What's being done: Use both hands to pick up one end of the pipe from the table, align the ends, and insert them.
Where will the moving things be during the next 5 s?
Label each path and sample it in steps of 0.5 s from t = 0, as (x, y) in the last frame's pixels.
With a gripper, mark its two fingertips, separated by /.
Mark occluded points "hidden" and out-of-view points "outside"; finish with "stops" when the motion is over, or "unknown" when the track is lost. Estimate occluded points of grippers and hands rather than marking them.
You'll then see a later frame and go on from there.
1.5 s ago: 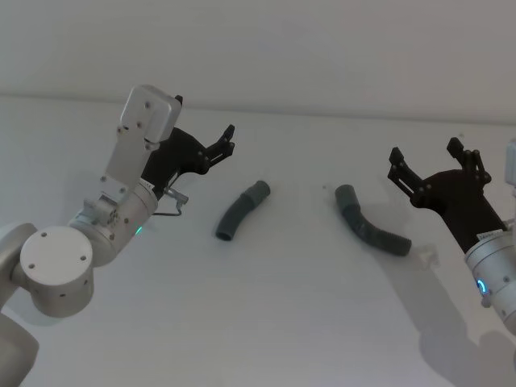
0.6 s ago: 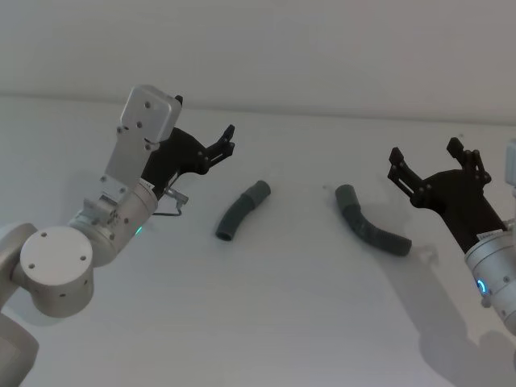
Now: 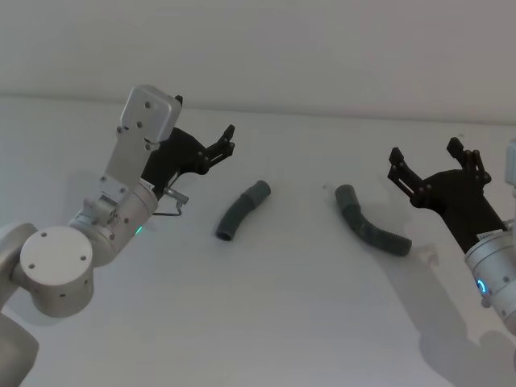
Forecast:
robot's left gripper: (182, 99)/(231, 129) (192, 102)/(239, 133) (213, 135)/(256, 164) (223, 163)/(265, 192) (227, 171)/(269, 201) (226, 181)/(267, 210) (226, 186)/(267, 215) (225, 190)/(266, 220) (222, 191)/(263, 220) (225, 194)/(256, 216) (233, 201)/(246, 210)
robot's right gripper: (394, 150)/(450, 139) (388, 151)/(443, 137) (379, 165)/(432, 149) (366, 181)/(417, 165) (353, 195)/(403, 178) (344, 214)/(392, 195) (337, 227)/(384, 207) (332, 233)/(378, 212) (330, 235)/(376, 215) (334, 232)/(368, 217) (345, 227)/(358, 222)

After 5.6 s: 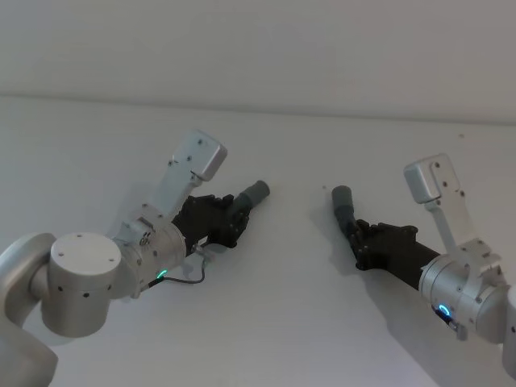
gray hose with white connector: (241, 206) (243, 198) (247, 176) (255, 156) (263, 146) (272, 144) (276, 148) (278, 151) (277, 154) stops
gray hose with open socket: (356, 229) (358, 218) (373, 197) (390, 187) (405, 189) (416, 199) (410, 199) (405, 204) (403, 214) (398, 213) (393, 209)
robot's left gripper: (233, 201)/(246, 210) (234, 195)/(247, 204) (238, 170)/(250, 183) (247, 149)/(257, 166) (258, 137)/(264, 156) (269, 131)/(270, 152) (274, 134)/(270, 154) (274, 140)/(266, 157) (272, 144)/(264, 160) stops
robot's right gripper: (349, 226)/(356, 223) (354, 216)/(360, 213) (369, 197)/(375, 193) (387, 189)/(392, 183) (406, 194)/(411, 186) (428, 210)/(432, 202) (418, 204)/(421, 196) (411, 217)/(413, 209) (413, 225)/(414, 217) (410, 223)/(411, 215) (403, 218)/(404, 209)

